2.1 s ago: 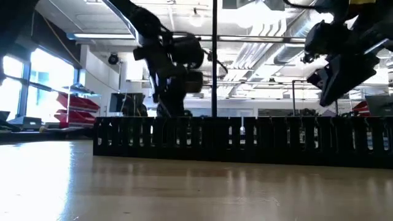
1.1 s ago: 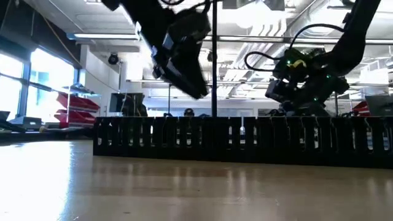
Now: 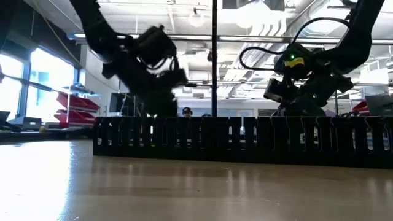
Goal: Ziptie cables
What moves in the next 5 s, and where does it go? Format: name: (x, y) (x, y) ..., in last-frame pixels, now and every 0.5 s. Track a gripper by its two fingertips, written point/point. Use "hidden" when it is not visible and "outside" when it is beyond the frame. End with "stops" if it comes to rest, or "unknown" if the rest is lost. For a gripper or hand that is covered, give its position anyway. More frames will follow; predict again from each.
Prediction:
left gripper: (167, 139)/(174, 135) (155, 141)/(161, 139) (146, 142)/(150, 141) (142, 142)/(147, 141) (140, 142)/(145, 141) (138, 142)/(143, 141) (135, 141)/(141, 140) (145, 135)/(151, 133) (155, 129)/(161, 126) (167, 127)/(173, 123) (166, 142)/(171, 139)
right gripper: (284, 143)/(279, 142) (284, 143)/(279, 142) (285, 143)/(280, 142) (287, 143)/(282, 142) (289, 143)/(284, 142) (297, 142)/(292, 141) (305, 142)/(298, 141) (312, 140)/(305, 138) (320, 137)/(312, 135) stops

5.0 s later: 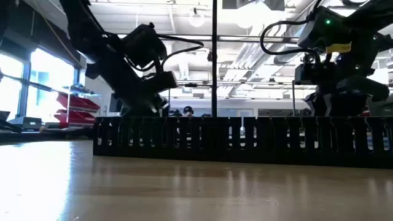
left gripper: (166, 142)/(171, 139) (156, 142)/(161, 141) (155, 124)/(161, 122) (154, 110)/(161, 107) (156, 109)/(162, 106) (156, 104)/(162, 101) (165, 97)/(170, 92) (174, 90)/(178, 83) (200, 74)/(204, 61) (229, 86)/(233, 82) (182, 130)/(188, 126)
right gripper: (322, 136)/(314, 134) (321, 133)/(313, 130) (315, 110)/(307, 95) (304, 93)/(297, 74) (278, 108)/(274, 106) (272, 139)/(268, 136) (284, 133)/(276, 129) (295, 126)/(284, 122) (329, 143)/(321, 141) (332, 144)/(325, 142) (331, 144)/(325, 142)

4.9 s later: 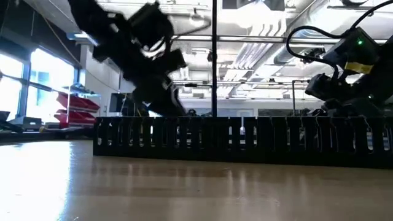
left gripper: (185, 128)/(192, 124) (169, 137)/(174, 135) (155, 143)/(160, 141) (147, 143)/(152, 141) (143, 143)/(147, 141) (144, 139)/(150, 137) (141, 142)/(146, 141) (141, 141)/(147, 139) (152, 134)/(158, 131) (168, 120)/(173, 117) (173, 107)/(177, 102)
right gripper: (331, 144)/(325, 142) (331, 144)/(324, 142) (330, 144)/(324, 142) (329, 143)/(323, 142) (328, 142)/(322, 140) (328, 143)/(322, 141) (329, 143)/(322, 141) (324, 143)/(317, 141) (311, 136)/(305, 133) (286, 122)/(282, 118) (270, 121)/(265, 117)

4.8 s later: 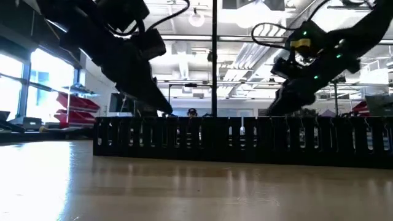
black slotted cable duct: (252, 140) (252, 140) (252, 140) (252, 140) (252, 140) (252, 140) (252, 140) (247, 141) (244, 141) (242, 141) (240, 141)
long black duct cover: hidden hidden hidden hidden (265, 107) (266, 80) (254, 106) (247, 107) (242, 103) (237, 98) (237, 100)
black zip tie: (214, 64) (214, 64) (214, 64) (214, 64) (214, 64) (214, 64) (211, 64) (209, 64) (213, 64) (217, 64) (247, 81)
left gripper: (169, 114)/(173, 110) (180, 97)/(183, 89) (191, 80)/(193, 69) (197, 54)/(200, 45) (202, 26)/(207, 21) (198, 1)/(200, 0) (174, 48)/(182, 31) (159, 61)/(169, 44) (156, 62)/(166, 41) (153, 62)/(162, 38) (151, 77)/(159, 53)
right gripper: (270, 117)/(265, 113) (270, 127)/(266, 123) (271, 137)/(266, 134) (275, 129)/(271, 124) (280, 118)/(278, 110) (291, 90)/(292, 75) (305, 112)/(304, 99) (297, 112)/(296, 99) (299, 109)/(300, 95) (300, 106)/(303, 90) (304, 108)/(306, 91)

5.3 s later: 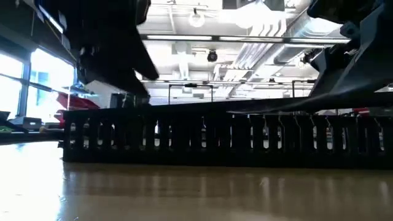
long black duct cover: (241, 107) (242, 109) (241, 106) (243, 106) (242, 107) (241, 108) (238, 109) (233, 103) (235, 102) (237, 105) (239, 107)
black zip tie: (289, 107) (286, 145) (252, 113) (236, 74) (225, 64) (229, 64) (232, 73) (237, 103) (238, 84) (237, 76) (237, 67)
left gripper: (150, 101)/(157, 78) (154, 110)/(157, 96) (152, 109)/(154, 96) (154, 89)/(162, 74) (151, 91)/(160, 76) (152, 103)/(158, 86) (153, 107)/(158, 87) (150, 93)/(160, 72) (151, 102)/(160, 84) (152, 104)/(160, 89) (153, 106)/(161, 94)
right gripper: (309, 112)/(308, 98) (313, 114)/(309, 101) (309, 110)/(304, 99) (303, 109)/(299, 99) (299, 110)/(295, 100) (298, 112)/(294, 101) (298, 113)/(295, 102) (294, 111)/(295, 95) (292, 108)/(292, 94) (294, 110)/(293, 97) (297, 112)/(294, 100)

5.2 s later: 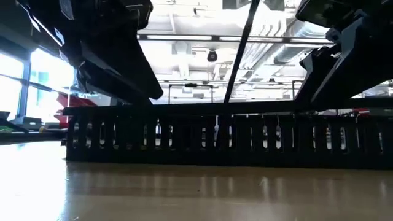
black slotted cable duct: (240, 141) (239, 141) (235, 141) (233, 141) (232, 141) (230, 141) (226, 142) (222, 142) (216, 142) (210, 143) (206, 144)
long black duct cover: (239, 108) (236, 101) (234, 92) (233, 86) (231, 90) (228, 91) (225, 93) (221, 94) (216, 91) (210, 87) (205, 78)
black zip tie: (236, 64) (232, 63) (228, 63) (225, 62) (227, 62) (231, 62) (234, 61) (238, 61) (242, 60) (245, 60) (248, 59)
left gripper: (153, 107)/(161, 96) (149, 104)/(159, 93) (150, 91)/(160, 75) (150, 79)/(158, 56) (138, 72)/(146, 42) (126, 75)/(131, 42) (112, 87)/(113, 56) (97, 96)/(93, 66) (73, 90)/(63, 58) (50, 84)/(32, 51) (50, 76)/(31, 48)
right gripper: (298, 113)/(294, 101) (295, 103)/(294, 91) (293, 91)/(291, 79) (293, 82)/(291, 70) (296, 84)/(295, 70) (297, 85)/(296, 72) (300, 87)/(298, 74) (302, 88)/(299, 75) (300, 83)/(294, 70) (298, 78)/(288, 65) (293, 73)/(283, 60)

